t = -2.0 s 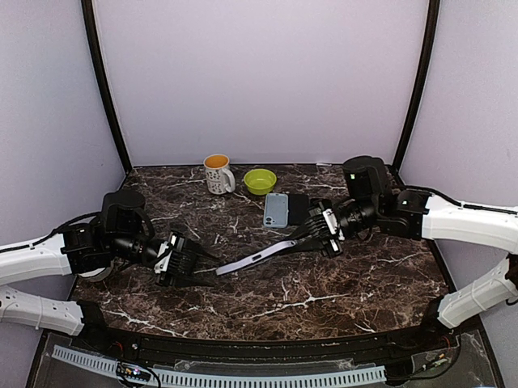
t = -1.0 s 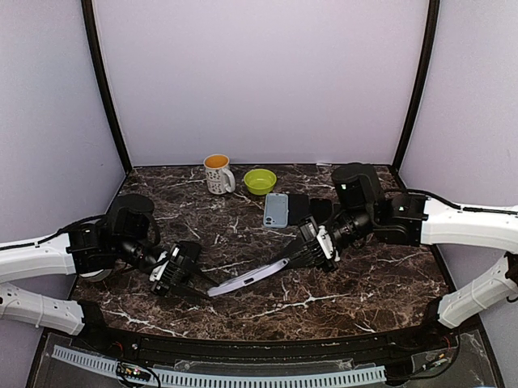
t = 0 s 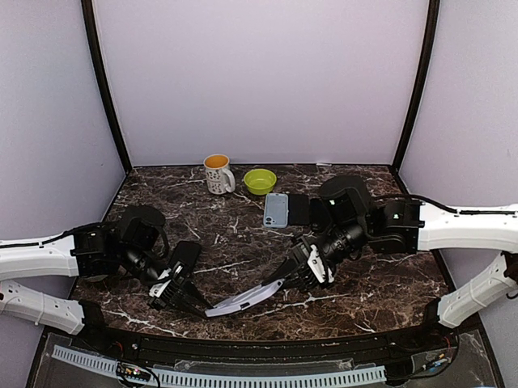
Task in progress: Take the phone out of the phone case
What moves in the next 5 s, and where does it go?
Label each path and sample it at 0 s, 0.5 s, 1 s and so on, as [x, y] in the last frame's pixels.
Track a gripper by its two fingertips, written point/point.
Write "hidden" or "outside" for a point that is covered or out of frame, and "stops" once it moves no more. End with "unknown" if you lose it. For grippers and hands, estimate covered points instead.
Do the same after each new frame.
lavender phone case: [244, 298] [244, 300] [244, 301] [244, 302] [245, 292] [264, 287] [260, 266] [269, 197] [248, 202] [232, 206] [225, 207]
purple phone: [244, 299] [244, 301] [244, 302] [244, 304] [246, 297] [264, 289] [260, 266] [268, 200] [247, 204] [231, 209] [224, 210]
robot's left gripper: [214, 308]/[210, 315] [213, 309]/[209, 315] [214, 304]/[210, 312] [219, 286]/[210, 306] [213, 257]/[209, 283] [200, 220]/[202, 249] [201, 210]/[205, 240] [198, 198]/[205, 227] [199, 196]/[203, 225] [200, 212]/[197, 239] [199, 215]/[195, 242]
robot's right gripper: [268, 293]/[264, 288] [264, 298]/[260, 293] [263, 299]/[260, 295] [263, 300]/[260, 296] [267, 299]/[264, 295] [281, 287]/[279, 282] [280, 269]/[279, 264] [291, 209]/[293, 204] [277, 194]/[278, 190] [262, 210]/[261, 207] [256, 212]/[255, 208]

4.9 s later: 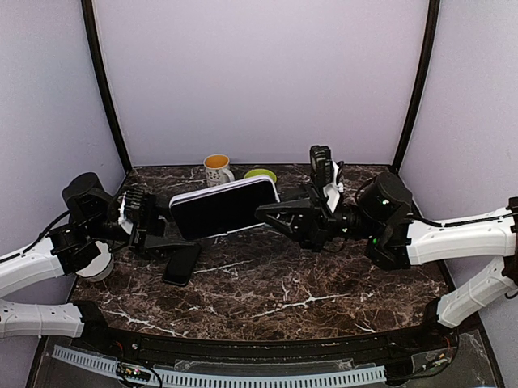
lavender phone case: [225, 207] [224, 208] [222, 209] [221, 210] [231, 206] [247, 213] [253, 227] [248, 231] [243, 231] [234, 231] [230, 229]
purple phone: [224, 210] [223, 211] [221, 213] [219, 214] [230, 209] [246, 216] [252, 231] [247, 235] [242, 235] [233, 235] [228, 233]
robot's left gripper: [199, 215]/[195, 242] [199, 215]/[195, 242] [199, 215]/[195, 242] [198, 213]/[197, 234] [198, 204]/[200, 231] [198, 208]/[201, 234] [198, 231]/[196, 255] [200, 239]/[196, 261] [201, 237]/[195, 266] [202, 230]/[201, 249] [203, 228]/[203, 234]
robot's right gripper: [257, 211]/[256, 207] [255, 214]/[254, 210] [253, 216]/[252, 212] [252, 220]/[250, 215] [250, 213]/[250, 209] [284, 215]/[285, 210] [278, 235]/[278, 230] [274, 236]/[274, 230] [270, 237]/[269, 231] [253, 238]/[253, 232] [251, 236]/[251, 230]

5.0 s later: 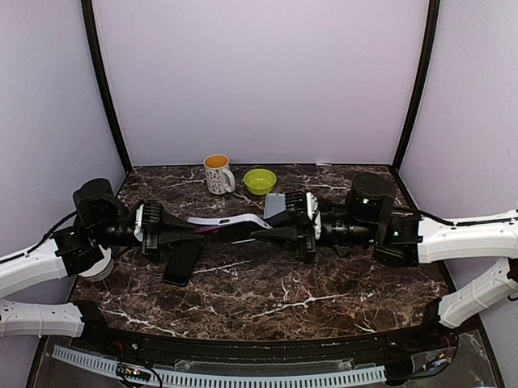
lavender phone case: [230, 229] [232, 234] [236, 244] [239, 253] [238, 253] [238, 254] [238, 255] [245, 257] [259, 256] [296, 231] [344, 204]
purple phone: [228, 233] [231, 238] [234, 249] [236, 258] [236, 258] [235, 259] [235, 259] [235, 261] [235, 260] [235, 257] [235, 255]
robot's left gripper: [203, 228]/[203, 234] [208, 234]/[208, 240] [216, 250]/[216, 255] [217, 252]/[217, 257] [217, 253]/[217, 258] [216, 254]/[216, 259] [216, 254]/[216, 259] [216, 256]/[215, 261] [216, 255]/[216, 260] stops
robot's right gripper: [251, 236]/[251, 230] [257, 251]/[265, 204] [226, 232]/[245, 198] [220, 247]/[232, 224] [218, 250]/[225, 236] [216, 251]/[220, 241] [218, 251]/[219, 247] [225, 254]/[227, 250] [236, 250]/[238, 247] [267, 218]/[270, 215] [343, 182]/[346, 181]

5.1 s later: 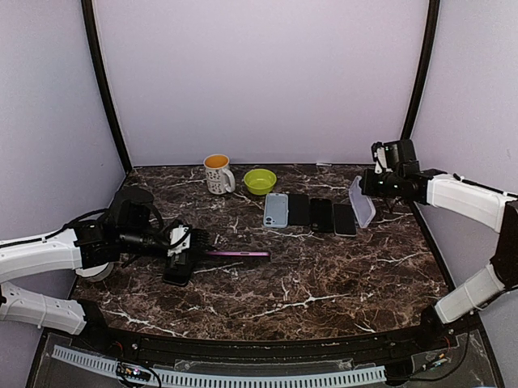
lavender phone case: [362, 202] [370, 214] [365, 217] [368, 219] stops
purple phone: [235, 255] [235, 255] [235, 255] [235, 256] [235, 258] [236, 259] [236, 259] [237, 258] [245, 253] [255, 247] [258, 238]
robot's left gripper: [216, 251]/[216, 256] [216, 251]/[216, 256] [216, 251]/[216, 256] [216, 251]/[216, 256] [216, 254]/[216, 259] [217, 255]/[217, 260] [217, 255]/[217, 260] [217, 254]/[217, 259] [218, 245]/[217, 267] [217, 232]/[216, 263] [216, 228]/[217, 259]
robot's right gripper: [359, 184]/[362, 184] [372, 198]/[374, 199] [367, 200]/[370, 201] [366, 201]/[378, 206] [325, 186]/[338, 179] [283, 256]/[282, 231] [263, 274]/[262, 253] [260, 261]/[260, 257] [265, 261]/[265, 258] [279, 253]/[280, 250] [271, 241]/[272, 238]

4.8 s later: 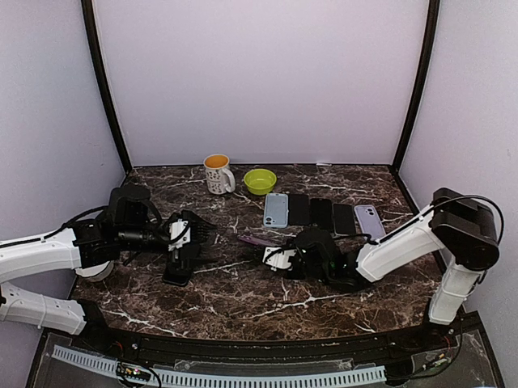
purple phone: [261, 243] [254, 230] [251, 232] stops
phone in black case: [182, 263] [182, 263] [182, 263] [182, 263] [182, 263] [182, 263] [182, 263] [182, 263] [185, 260] [204, 237] [229, 217]
robot's left gripper: [216, 228]/[216, 260] [215, 227]/[216, 259] [214, 225]/[216, 256] [209, 215]/[215, 244] [195, 193]/[216, 210] [163, 247]/[192, 257] [163, 263]/[192, 269] [165, 268]/[193, 273] [168, 267]/[192, 272] [190, 235]/[210, 248] [215, 214]/[231, 235]
robot's right gripper: [277, 250]/[278, 247] [264, 237]/[265, 234] [257, 245]/[261, 236] [255, 235]/[269, 216] [261, 218]/[289, 197] [267, 226]/[295, 207] [269, 228]/[297, 209] [270, 230]/[298, 211] [269, 235]/[297, 216] [261, 225]/[288, 215] [252, 205]/[270, 216]

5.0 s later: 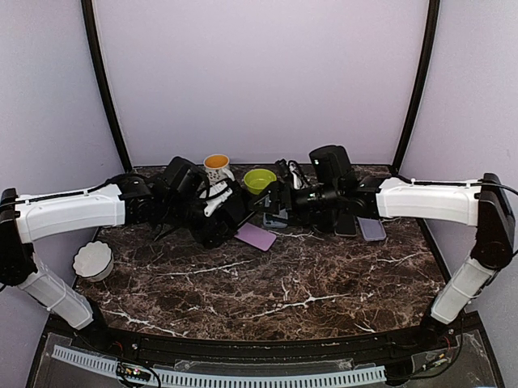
phone in black case: [229, 217] [233, 217] [236, 224] [251, 241] [260, 257] [252, 275] [244, 282] [239, 285] [236, 286] [231, 295] [229, 302]
robot's left gripper: [215, 214]/[231, 234] [217, 215]/[232, 237] [214, 210]/[232, 239] [204, 224]/[211, 265] [213, 257]/[205, 294] [214, 272]/[204, 302] [216, 282]/[206, 307] [216, 290]/[207, 311] [215, 294]/[208, 308] [212, 305]/[204, 319] [210, 311]/[202, 323]
robot's right gripper: [250, 206]/[268, 216] [242, 210]/[248, 215] [247, 221]/[249, 222] [276, 227]/[277, 225] [284, 258]/[283, 253] [276, 268]/[273, 263] [268, 274]/[265, 269] [260, 275]/[257, 271] [258, 277]/[255, 272] [254, 284]/[250, 280] [252, 291]/[248, 286]

